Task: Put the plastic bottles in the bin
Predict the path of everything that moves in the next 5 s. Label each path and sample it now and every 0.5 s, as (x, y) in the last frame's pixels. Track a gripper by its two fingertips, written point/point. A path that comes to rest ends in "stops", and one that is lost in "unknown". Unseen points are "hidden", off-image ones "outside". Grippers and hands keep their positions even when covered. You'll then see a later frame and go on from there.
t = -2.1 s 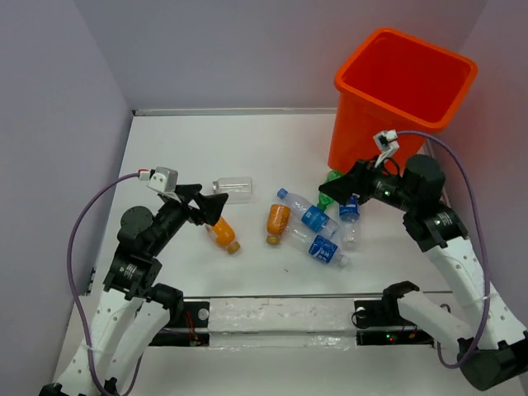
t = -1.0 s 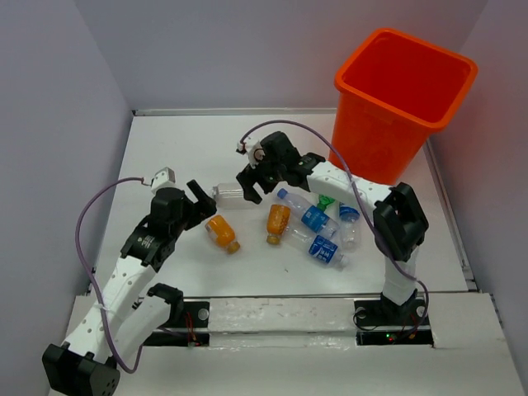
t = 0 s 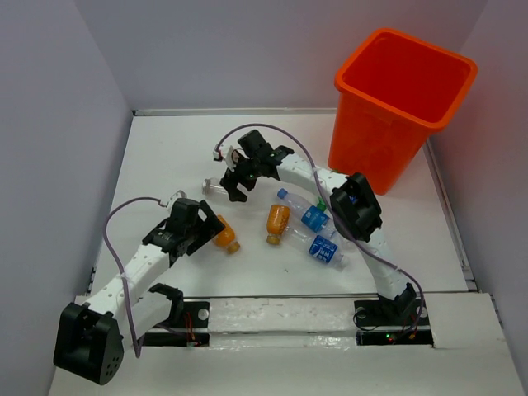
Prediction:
clear jar with silver lid: (224, 187) (222, 189) (220, 190) (223, 179) (297, 102) (364, 40) hidden hidden hidden hidden hidden
small orange bottle: (222, 233) (223, 235) (224, 239) (226, 240) (226, 240) (226, 240) (226, 240) (226, 238) (224, 232) (219, 209) (207, 185)
robot's left gripper: (202, 241)/(223, 226) (206, 238)/(226, 222) (206, 239)/(226, 224) (207, 238)/(225, 225) (205, 239)/(225, 224) (201, 235)/(222, 219) (202, 242)/(222, 225) (210, 249)/(230, 231) (215, 238)/(229, 227) (211, 194)/(229, 186) (194, 185)/(215, 181)
robot's right gripper: (230, 200)/(237, 181) (225, 198)/(233, 180) (225, 203)/(233, 184) (230, 197)/(239, 182) (245, 139)/(264, 122) (404, 57)/(436, 62) (385, 75)/(420, 78) (271, 192)/(290, 174) (274, 212)/(296, 205) (270, 220)/(292, 217) (262, 209)/(284, 207)

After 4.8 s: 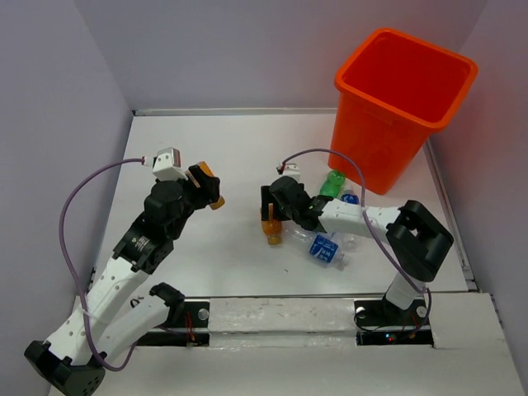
small orange bottle: (208, 185) (204, 186) (212, 175) (248, 125) (322, 61) (370, 65) hidden hidden hidden hidden hidden
small orange bottle: (272, 224) (267, 221) (348, 100) hidden hidden hidden hidden hidden hidden hidden hidden
blue-label bottle with white cap: (315, 244) (315, 244) (315, 244) (315, 244) (315, 244) (315, 244) (315, 244) (315, 244) (315, 244) (315, 244) (309, 254)
robot's left gripper: (197, 183)/(217, 178) (193, 184)/(214, 181) (199, 180)/(220, 177) (233, 127)/(254, 125) (311, 40)/(333, 36) (361, 60)/(382, 59) (358, 53)/(388, 54) (313, 107)/(344, 109) (270, 203)/(297, 201) (271, 204)/(296, 198) (277, 204)/(299, 196)
robot's right gripper: (263, 209)/(286, 207) (262, 209)/(277, 207) (311, 92)/(333, 93) (395, 46)/(431, 55) (403, 116)/(403, 116) (360, 176)/(360, 176) (357, 180)/(357, 180) (347, 192)/(367, 195) (341, 211)/(361, 219) (340, 212)/(359, 220) (341, 211)/(356, 217)

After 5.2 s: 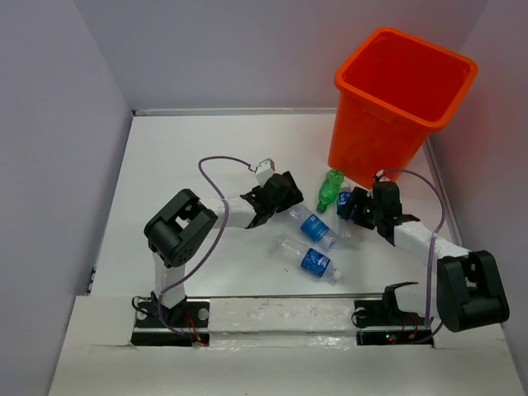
clear bottle with blue cap: (309, 223) (295, 230) (289, 224) (279, 207) (266, 193) (294, 128) (349, 78) (383, 74) hidden hidden hidden
blue-label bottle with white cap: (346, 213) (356, 199) (375, 117) hidden hidden hidden hidden hidden hidden hidden hidden
blue-label bottle with white cap: (307, 258) (293, 282) (290, 326) hidden hidden hidden hidden hidden (287, 362) (285, 358) (287, 369)
robot's left gripper: (281, 202)/(301, 193) (284, 200)/(291, 196) (274, 191)/(282, 187) (261, 164)/(269, 160) (241, 154)/(250, 150) (252, 84)/(261, 78) (321, 4)/outside (340, 48)/(357, 43) (338, 41)/(367, 40) (258, 77)/(287, 73) (206, 160)/(237, 158)
robot's right gripper: (339, 211)/(353, 217) (346, 201)/(361, 205) (364, 118)/(381, 117) (398, 31)/(432, 38) (315, 191)/(325, 180) (322, 231)/(324, 229) (314, 240)/(315, 239) (304, 243)/(305, 242) (309, 233)/(316, 231) (315, 203)/(340, 203) (319, 204)/(345, 208)

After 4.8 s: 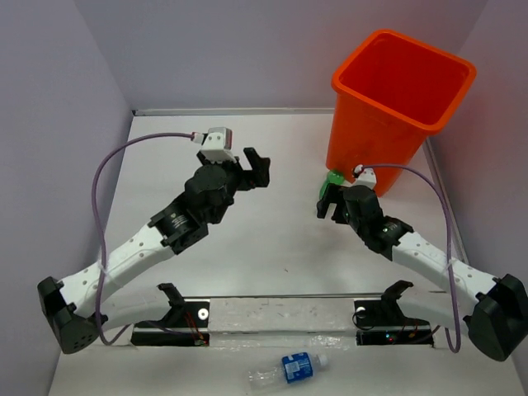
blue-label bottle with white cap: (287, 370) (286, 366) (282, 350) (285, 361) (285, 362) (284, 356) (283, 353) (284, 355) (282, 329) (309, 204) (394, 64)
small green bottle: (330, 191) hidden (328, 190) (312, 138) (417, 72) hidden hidden hidden hidden hidden hidden
robot's left gripper: (236, 157)/(267, 157) (209, 171)/(240, 171) (221, 177)/(251, 182) (213, 172)/(244, 175) (216, 171)/(246, 175) (221, 170)/(250, 178) (191, 165)/(222, 165) (180, 164)/(210, 164) (178, 164)/(208, 164) (169, 165)/(199, 164) (182, 165)/(211, 165)
robot's right gripper: (319, 203)/(345, 206) (314, 198)/(340, 203) (320, 189)/(335, 192) (301, 140)/(320, 136) (401, 71)/(426, 77) (325, 117)/(347, 104) (276, 328)/(278, 298) (285, 364)/(288, 330) (278, 357)/(282, 335) (291, 201)/(314, 192) (379, 24)/(410, 28)

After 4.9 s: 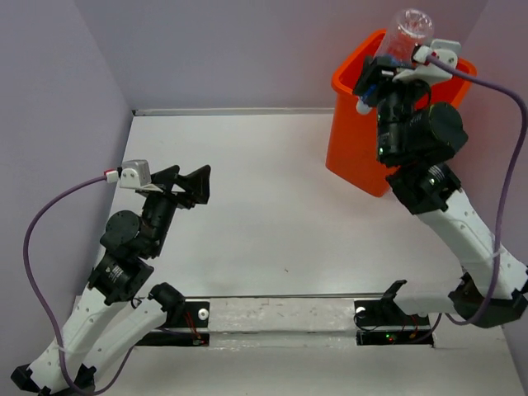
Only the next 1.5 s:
blue-label bottle with white cap: (395, 59) (391, 74) hidden hidden
robot's right gripper: (368, 52)/(399, 56) (402, 27)/(433, 31) (400, 40)/(441, 46) (323, 187)/(337, 178)

